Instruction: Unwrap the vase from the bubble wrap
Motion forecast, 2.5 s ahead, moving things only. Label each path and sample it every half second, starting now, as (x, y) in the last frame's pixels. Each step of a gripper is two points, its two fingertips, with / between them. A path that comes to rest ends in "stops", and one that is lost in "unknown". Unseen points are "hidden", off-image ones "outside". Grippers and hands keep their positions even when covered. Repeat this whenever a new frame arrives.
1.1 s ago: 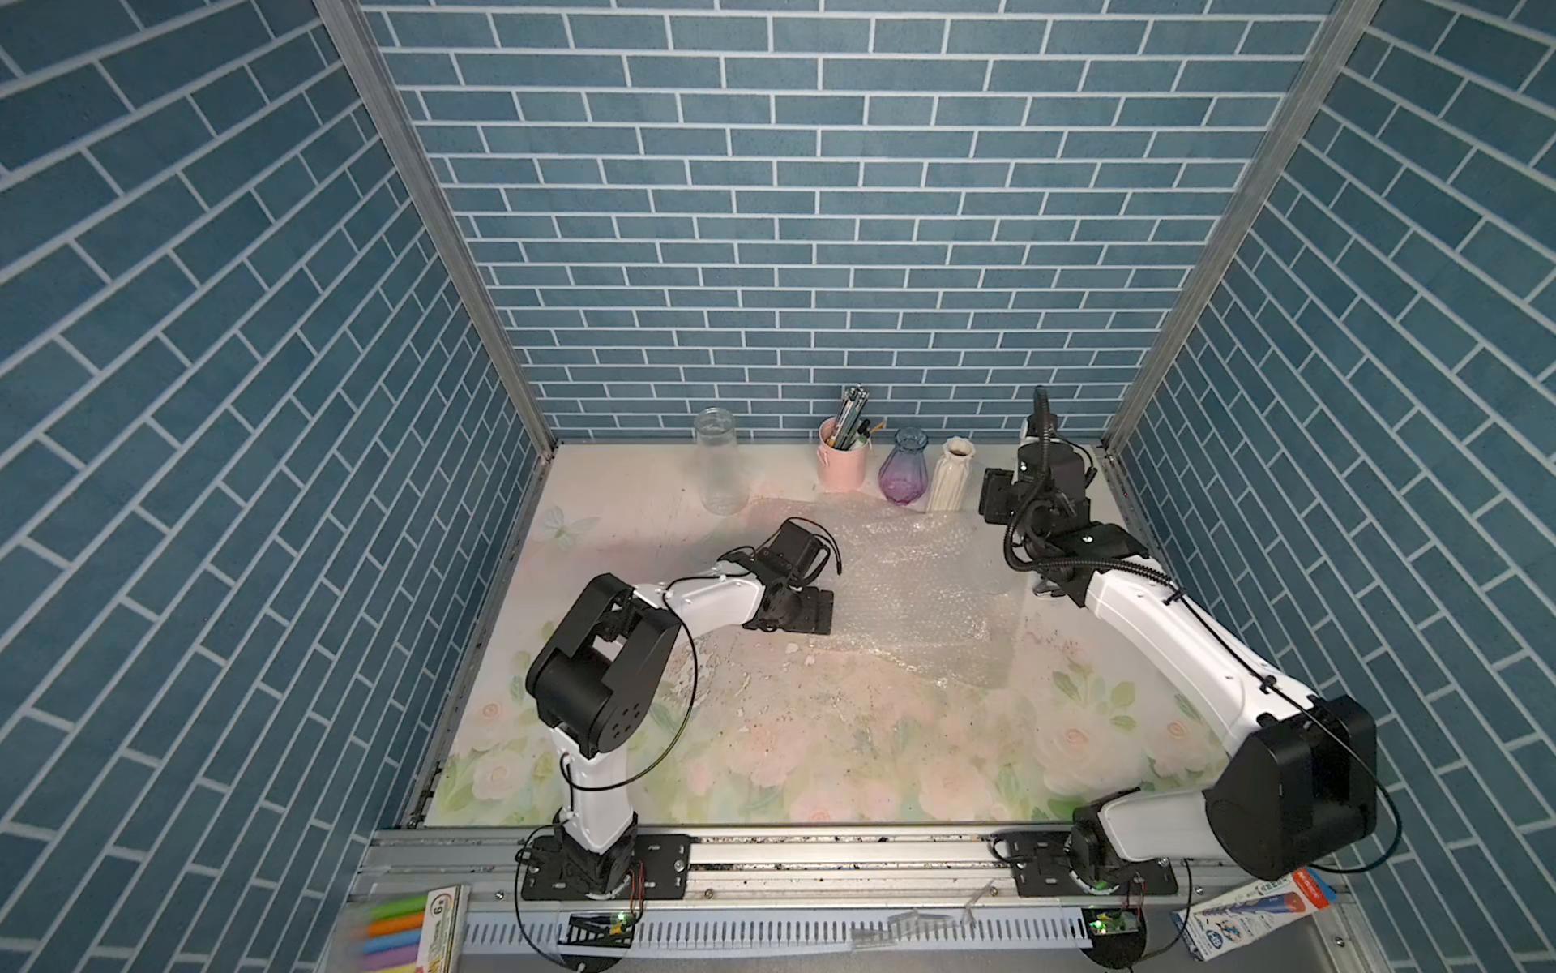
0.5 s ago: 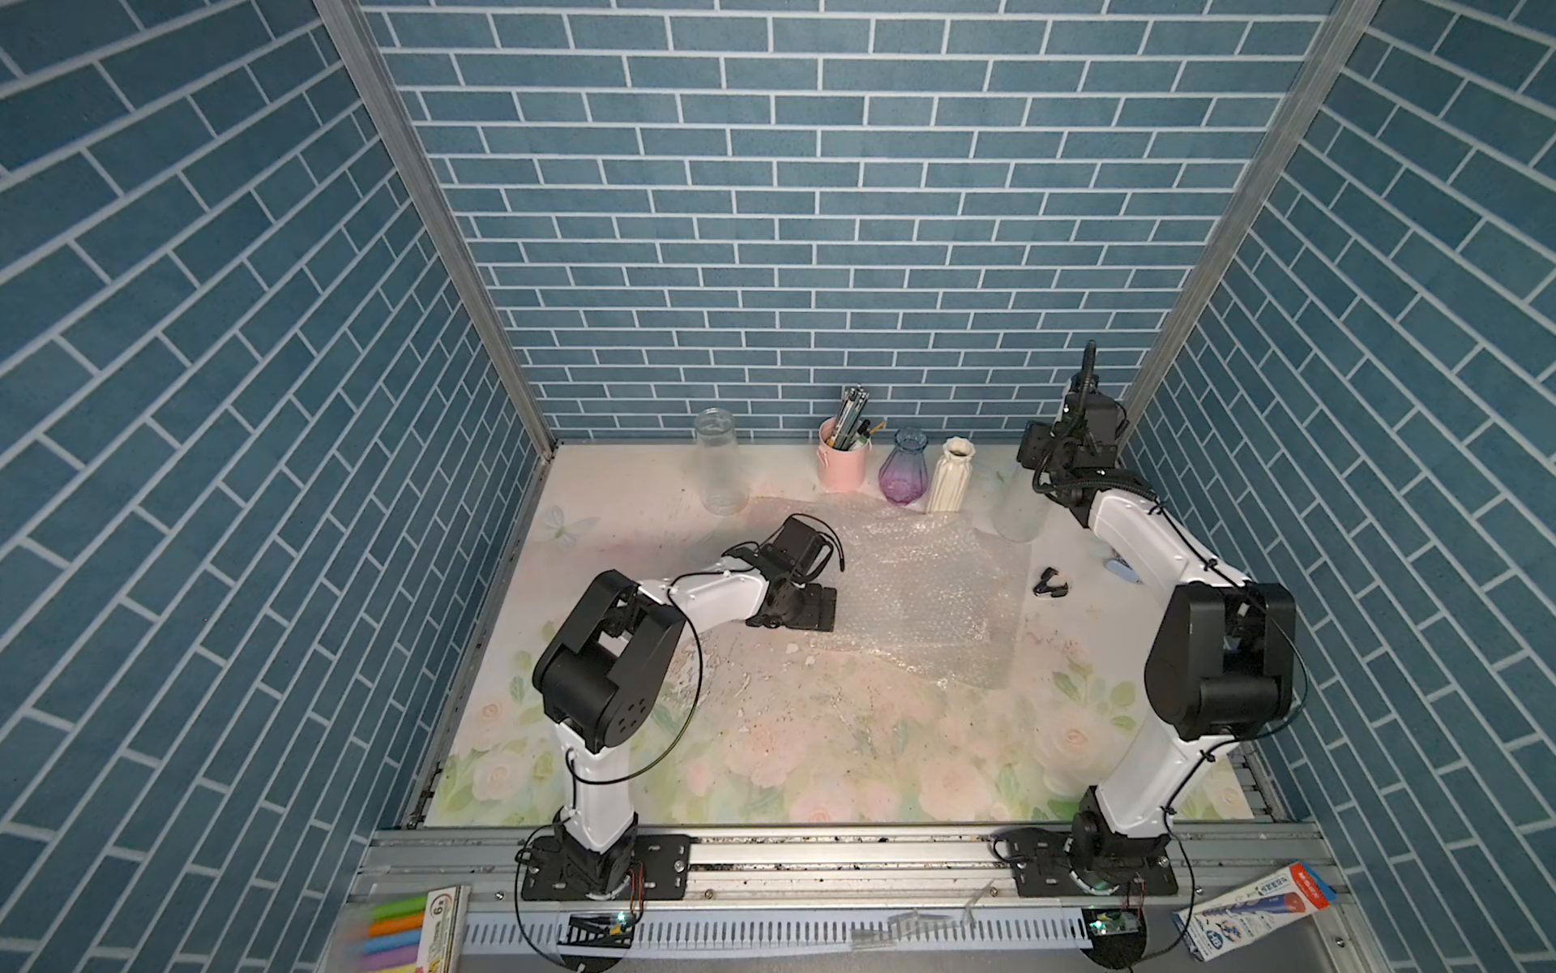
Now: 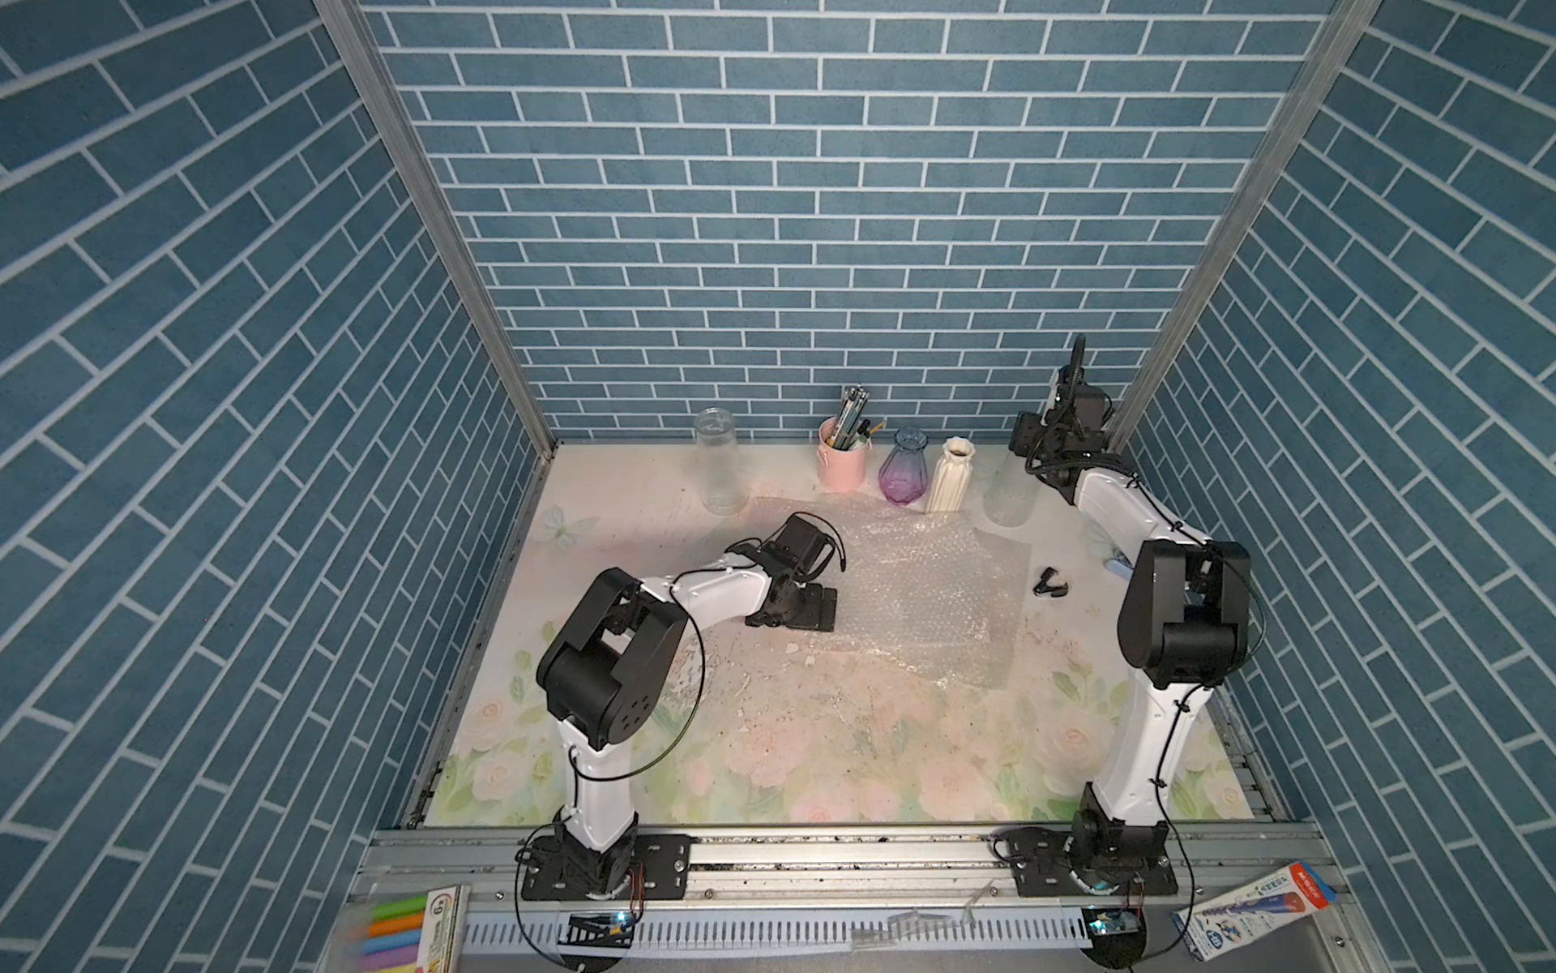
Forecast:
left gripper: (797, 618)/(797, 606) (793, 608)/(788, 586) (769, 578)/(747, 567) (652, 591)/(625, 586) (653, 599)/(625, 595) (654, 607)/(625, 604)
right gripper: (1019, 448)/(1048, 460) (1016, 443)/(1050, 467) (1070, 477)/(1102, 488) (1072, 596)/(1104, 598) (1068, 601)/(1100, 602) (1064, 606)/(1096, 607)

